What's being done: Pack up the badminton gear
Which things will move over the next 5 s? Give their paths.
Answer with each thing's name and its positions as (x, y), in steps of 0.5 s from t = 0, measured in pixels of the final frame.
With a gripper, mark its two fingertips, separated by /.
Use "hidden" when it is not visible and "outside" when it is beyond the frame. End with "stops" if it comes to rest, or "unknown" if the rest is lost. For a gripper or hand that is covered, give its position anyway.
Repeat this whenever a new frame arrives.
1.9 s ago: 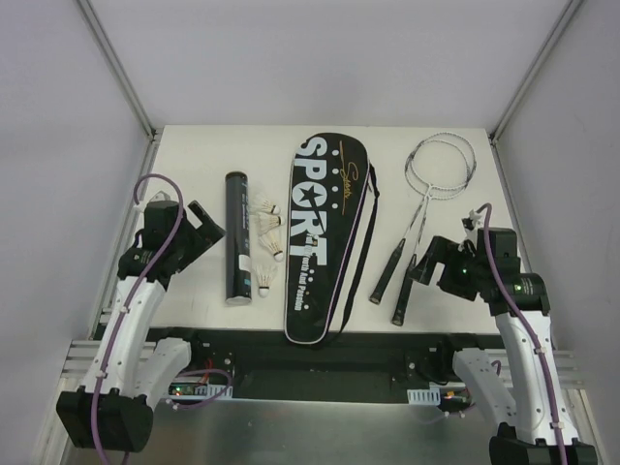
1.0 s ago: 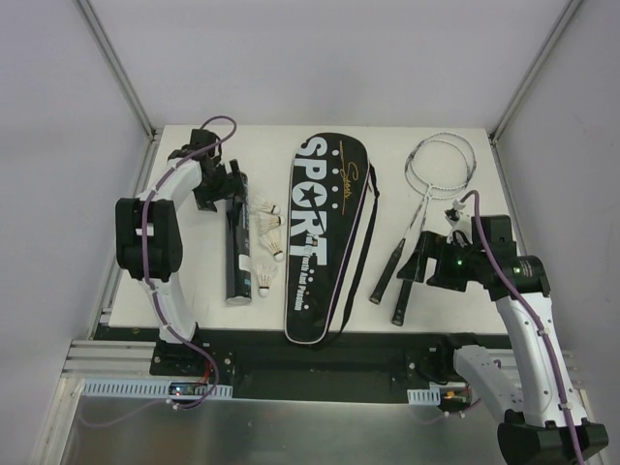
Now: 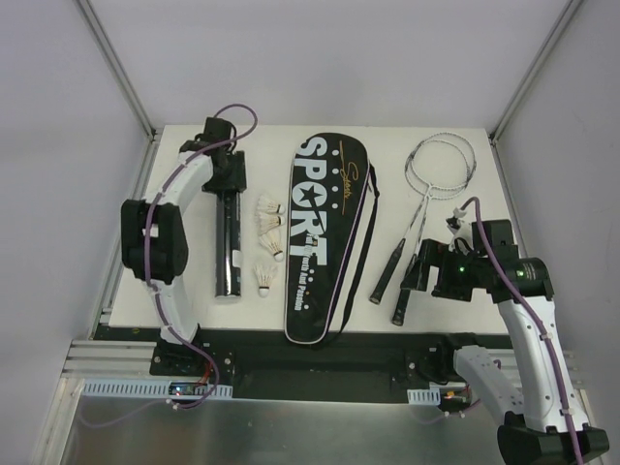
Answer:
black shuttlecock tube: (229, 232) (232, 252) (240, 260) (245, 259) (247, 255) (242, 255) (242, 256) (243, 259) (241, 260) stops
clear round tube lid: hidden (265, 181) (278, 200) (283, 209) (278, 210) (269, 221) (267, 226) (266, 233) (268, 232) (270, 229) (273, 226)
robot's left gripper: (218, 191)/(240, 190) (233, 197)/(256, 205) (255, 223)/(270, 243) (260, 227)/(272, 249) (259, 224)/(270, 248) (249, 226)/(262, 253) (248, 230)/(261, 257) (250, 232)/(262, 260) (251, 237)/(263, 263) (251, 234)/(264, 260) (252, 231)/(265, 256)
robot's right gripper: (403, 285)/(432, 293) (388, 269)/(418, 270) (331, 231)/(358, 223) (291, 204)/(311, 197) (287, 213)/(307, 205) (308, 218)/(330, 209) (301, 225)/(323, 213) (296, 233)/(317, 220) (286, 233)/(306, 220) (263, 241)/(275, 233) (266, 238)/(271, 235)

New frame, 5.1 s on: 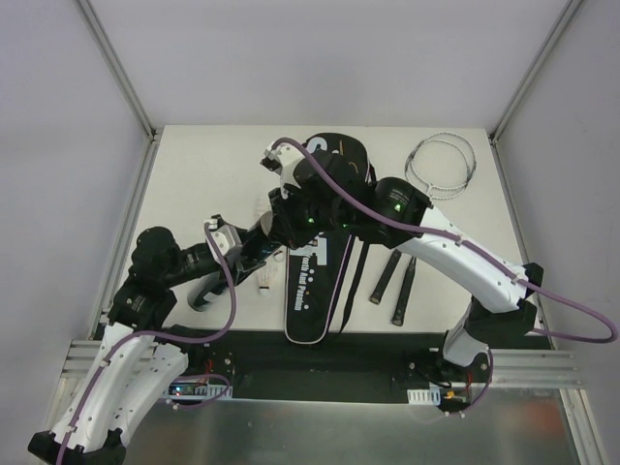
black shuttlecock tube: (236, 261) (235, 266) (233, 271) (232, 273) (232, 274) (231, 272) (230, 262) (231, 270) stops
robot's right gripper: (270, 236)/(271, 236) (268, 235)/(268, 235) (267, 212)/(276, 209) (265, 232)/(275, 230) (266, 232)/(277, 230) (269, 230)/(269, 230) (251, 206)/(251, 206) (270, 182)/(272, 184) (300, 226)/(317, 229) (292, 245)/(303, 247) (290, 237)/(305, 246)

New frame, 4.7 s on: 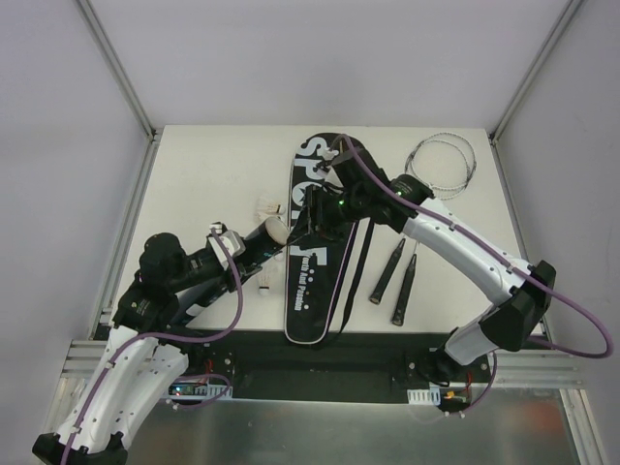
clear round tube lid: (277, 231) (277, 231) (277, 232) (294, 238) (366, 246) (428, 260) (460, 281) (468, 286) stops
white feather shuttlecock: (263, 278) (263, 278) (263, 278) (263, 278) (263, 278) (263, 278) (263, 278) (263, 278) (263, 278) (262, 279) (287, 236)
robot's left gripper: (248, 240)/(261, 264) (248, 239)/(261, 263) (243, 236)/(257, 260) (241, 230)/(255, 254) (234, 229)/(250, 252) (233, 226)/(252, 245) (229, 227)/(250, 243) (224, 231)/(245, 247) (217, 236)/(239, 254) (220, 236)/(241, 254) (229, 235)/(248, 254)
robot's right gripper: (288, 242)/(300, 246) (287, 236)/(299, 244) (285, 241)/(285, 241) (298, 236)/(298, 236) (365, 239)/(365, 239) (472, 272)/(472, 272) (471, 253)/(496, 271) (302, 234)/(324, 223) (258, 258)/(274, 248) (257, 270)/(265, 266) (283, 241)/(283, 241)

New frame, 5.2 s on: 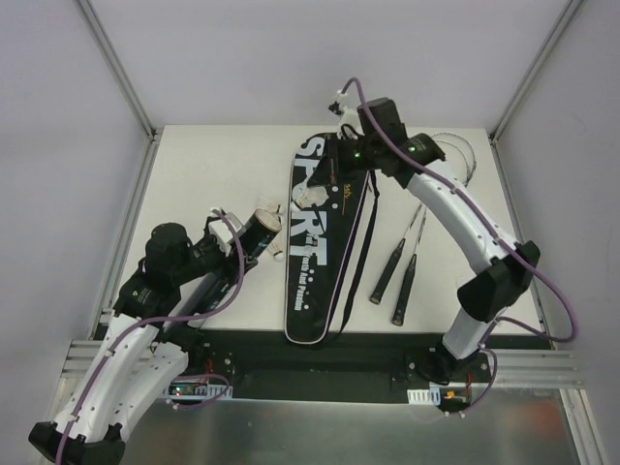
black shuttlecock tube: (225, 270) (225, 272) (225, 269) (225, 266) (220, 266) (211, 266) (210, 268) (210, 269) (212, 269) (226, 270) (225, 276)
white feather shuttlecock: (309, 197) (289, 214) (280, 215) (271, 213) (259, 208) (242, 208) (239, 213) (237, 215) (241, 216) (263, 221) (268, 227)
white feather shuttlecock: (272, 245) (272, 245) (272, 245) (272, 245) (272, 245) (272, 245) (272, 245) (273, 246) (283, 246) (300, 203) (286, 212)
robot's left gripper: (239, 239)/(256, 258) (244, 242)/(259, 262) (246, 240)/(260, 261) (242, 230)/(258, 251) (233, 228)/(251, 248) (213, 231)/(235, 248) (212, 236)/(235, 253) (212, 238)/(234, 255) (212, 238)/(234, 255) (233, 242)/(250, 262) (240, 246)/(255, 267)
robot's right gripper: (308, 185)/(308, 185) (289, 200)/(289, 200) (270, 213)/(270, 213) (259, 207)/(271, 212) (275, 176)/(293, 181) (271, 222)/(290, 214) (260, 229)/(272, 216) (264, 241)/(271, 231) (269, 246)/(269, 246) (291, 193)/(291, 193) (279, 200)/(279, 200)

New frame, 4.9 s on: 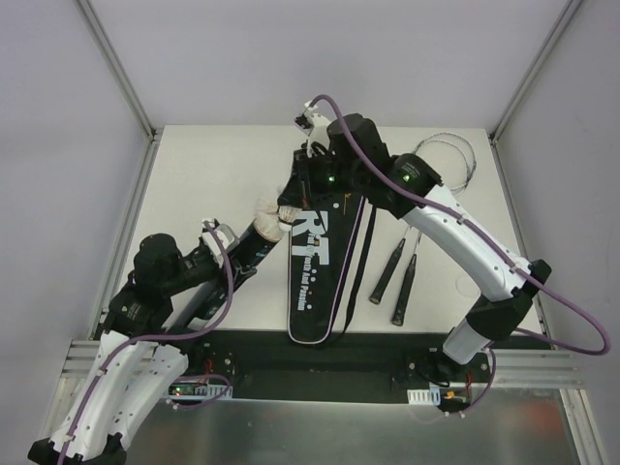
black shuttlecock tube: (225, 276) (224, 277) (223, 278) (223, 278) (221, 280) (213, 271) (205, 262) (201, 262) (199, 264) (206, 266) (224, 272)
white feather shuttlecock: (288, 212) (280, 218) (274, 225) (267, 230) (260, 234) (241, 219) (227, 204) (220, 202) (217, 206) (229, 210) (263, 230)
white feather shuttlecock: hidden hidden hidden hidden hidden (266, 223) (266, 223) (266, 223) (268, 222) (284, 216) (316, 202)
robot's left gripper: (240, 245)/(255, 266) (240, 246)/(255, 267) (236, 246)/(252, 267) (236, 247)/(252, 268) (234, 247)/(250, 269) (217, 238)/(238, 255) (205, 226)/(229, 241) (196, 229)/(221, 242) (195, 232)/(220, 245) (205, 233)/(229, 248) (239, 243)/(253, 267)
robot's right gripper: (281, 200)/(281, 200) (265, 205)/(267, 205) (252, 225)/(271, 219) (245, 238)/(257, 235) (232, 238)/(247, 237) (285, 175)/(306, 176) (275, 205)/(300, 204) (258, 216)/(281, 210) (270, 218)/(280, 214) (291, 214)/(291, 214) (321, 204)/(321, 204)

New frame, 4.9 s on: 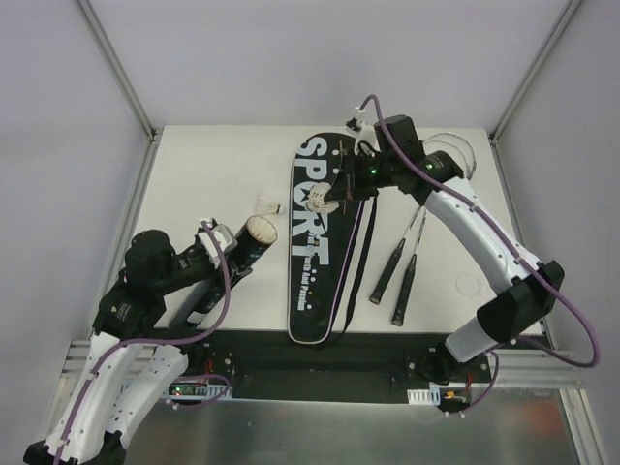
black shuttlecock tube: (223, 272) (229, 274) (229, 275) (223, 271) (214, 265) (205, 259) (197, 261) (199, 263) (201, 265) (208, 265) (226, 265)
white feather shuttlecock: (262, 230) (273, 236) hidden hidden hidden hidden hidden hidden hidden hidden hidden
white feather shuttlecock: (319, 199) (299, 226) (289, 230) (273, 223) (252, 209) (232, 195) (215, 195) (214, 201) (217, 203) (228, 205) (260, 215)
white feather shuttlecock: (269, 206) (269, 206) (269, 206) (269, 206) (269, 206) (269, 206) (269, 206) hidden hidden (282, 191) (307, 190)
robot's left gripper: (236, 243)/(251, 265) (248, 246)/(259, 270) (248, 246)/(259, 271) (247, 242)/(259, 267) (235, 232)/(252, 254) (207, 222)/(231, 237) (193, 220)/(219, 234) (193, 230)/(219, 243) (198, 231)/(222, 245) (205, 231)/(229, 246) (246, 235)/(259, 258)
robot's right gripper: (325, 199)/(325, 199) (300, 224)/(300, 224) (286, 220)/(294, 218) (269, 239)/(284, 233) (249, 230)/(270, 222) (274, 175)/(301, 172) (264, 179)/(293, 181) (252, 194)/(281, 192) (270, 200)/(279, 198) (280, 174)/(280, 174) (324, 191)/(324, 191)

